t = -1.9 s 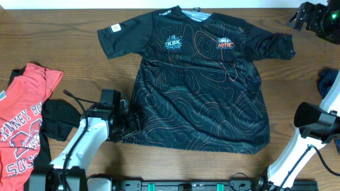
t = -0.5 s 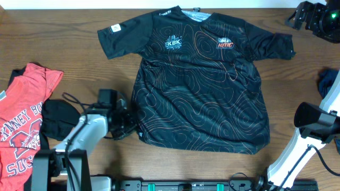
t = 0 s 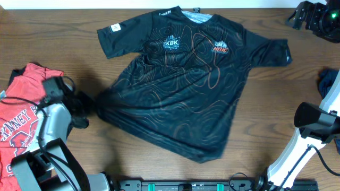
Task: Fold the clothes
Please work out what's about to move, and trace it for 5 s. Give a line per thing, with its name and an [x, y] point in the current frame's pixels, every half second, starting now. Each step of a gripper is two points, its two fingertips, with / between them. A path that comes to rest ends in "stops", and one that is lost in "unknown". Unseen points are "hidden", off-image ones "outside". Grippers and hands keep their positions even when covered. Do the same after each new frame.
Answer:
black patterned jersey: [185, 79] [171, 73] [168, 71] [168, 71] [168, 71] [168, 71] [173, 72] [181, 71] [195, 70] [208, 68] [208, 68]
robot's left gripper: [92, 105]/[92, 104] [73, 66]/[73, 65] [56, 61]/[69, 42] [74, 52]/[93, 32] [106, 60]/[130, 46] [120, 62]/[145, 50] [118, 68]/[144, 56] [141, 93]/[166, 88] [165, 136]/[191, 140] [168, 147]/[193, 150] [175, 141]/[199, 139]
robot's right gripper: [286, 21]/[312, 31] [278, 21]/[304, 29] [275, 22]/[301, 29] [239, 43]/[257, 48] [233, 40]/[250, 43] [226, 39]/[242, 41] [229, 44]/[229, 44] [269, 53]/[269, 53] [282, 58]/[282, 58] stops

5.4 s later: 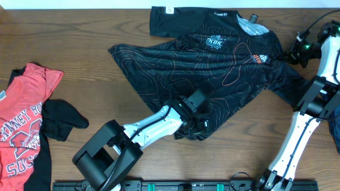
black patterned jersey: [208, 68] [208, 68] [207, 62] [197, 55] [197, 53] [194, 49] [190, 52] [185, 67] [181, 83] [186, 67] [195, 43]
robot's left gripper: [188, 135]/[209, 132] [197, 134]/[198, 134] [157, 120]/[158, 120] [130, 109]/[131, 109] [105, 74]/[105, 73] [93, 55]/[93, 55] [68, 30]/[68, 30] [15, 43]/[16, 42] [24, 29]/[25, 29] outside outside
robot's right gripper: [279, 58]/[279, 58] [279, 58]/[279, 58] [277, 59]/[277, 59] [278, 39]/[278, 39] [282, 36]/[282, 36] [277, 32]/[277, 32] [295, 15]/[295, 15] [327, 20]/[327, 20] [318, 19]/[318, 19] outside outside

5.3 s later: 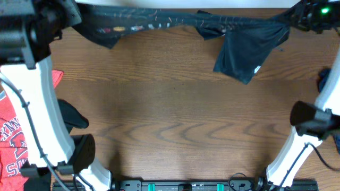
black patterned jersey: [200, 29] [182, 45] [181, 42] [181, 38] [177, 67] [178, 94] [189, 102] [203, 90] [216, 76] [216, 73] [216, 71]
robot's left gripper: [64, 8]/[65, 7] [84, 34]/[84, 34] [84, 27]/[85, 27] [84, 13]/[85, 13] [50, 35]/[51, 34] outside [31, 44]/[33, 43] [120, 11]/[121, 11] [124, 26]/[124, 26] [124, 19]/[124, 19] [129, 28]/[129, 28]
robot's right gripper: [279, 20]/[279, 20] [264, 37]/[264, 37] [264, 37]/[264, 37] [274, 26]/[274, 26] [310, 20]/[310, 20] outside outside [300, 23]/[300, 23] [271, 39]/[271, 39] [272, 25]/[272, 25] [276, 9]/[276, 9]

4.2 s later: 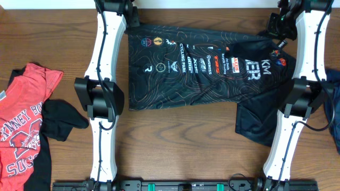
robot's left gripper: [123, 22]/[124, 22] [126, 25]/[127, 25] [130, 28]/[130, 28] [133, 36]/[134, 36] [138, 43]/[138, 43] [131, 43]/[142, 43] [118, 24]/[130, 24] [100, 23]/[112, 23] [113, 41]/[128, 42] [129, 77]/[141, 78] [133, 108]/[154, 106]
robot's right gripper: [269, 36]/[269, 36] [275, 13]/[275, 13] [276, 17]/[276, 17] [276, 33]/[276, 33] [279, 43]/[279, 43] [276, 43]/[291, 49] [288, 25]/[302, 30] [327, 10]/outside outside [279, 124]/[305, 136] [251, 124]/[274, 136]

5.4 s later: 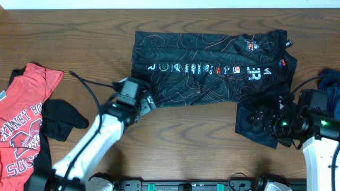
robot's left gripper: [128, 110]/[149, 101] [136, 112]/[155, 102] [137, 112]/[156, 102] [137, 112]/[156, 102] [137, 112]/[156, 102] [137, 112]/[156, 102] [137, 112]/[156, 102] [141, 110]/[154, 103] [131, 112]/[145, 100] [132, 110]/[135, 107] [131, 102]/[131, 102]
robot's right gripper: [248, 118]/[270, 132] [253, 108]/[274, 122] [288, 89]/[307, 107] [293, 88]/[305, 100] [287, 77]/[299, 87] [285, 84]/[295, 92] [289, 89]/[289, 89] stops

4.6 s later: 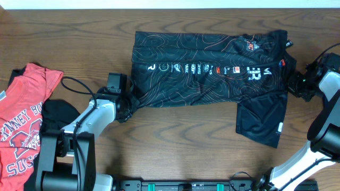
black patterned jersey: [217, 76] [216, 76] [215, 78] [217, 81] [217, 84] [216, 87] [217, 86] [219, 82] [218, 77] [218, 76] [218, 74]
robot's left gripper: [133, 109]/[134, 108] [129, 99]/[129, 99] [125, 99]/[125, 99] [129, 97]/[130, 97] [128, 106]/[128, 106] [131, 100]/[131, 100] [123, 80]/[123, 79] [124, 75]/[125, 75] [115, 70]/[115, 69] [122, 67]/[123, 67] [123, 58]/[123, 58]
robot's right gripper: [287, 89]/[287, 89] [287, 90]/[287, 90] [290, 87]/[290, 87] [297, 89]/[297, 89] [288, 106]/[288, 106] [291, 105]/[291, 105] [293, 98]/[293, 98] [298, 82]/[298, 82] [295, 79]/[295, 79] [296, 72]/[296, 72] [292, 65]/[292, 65]

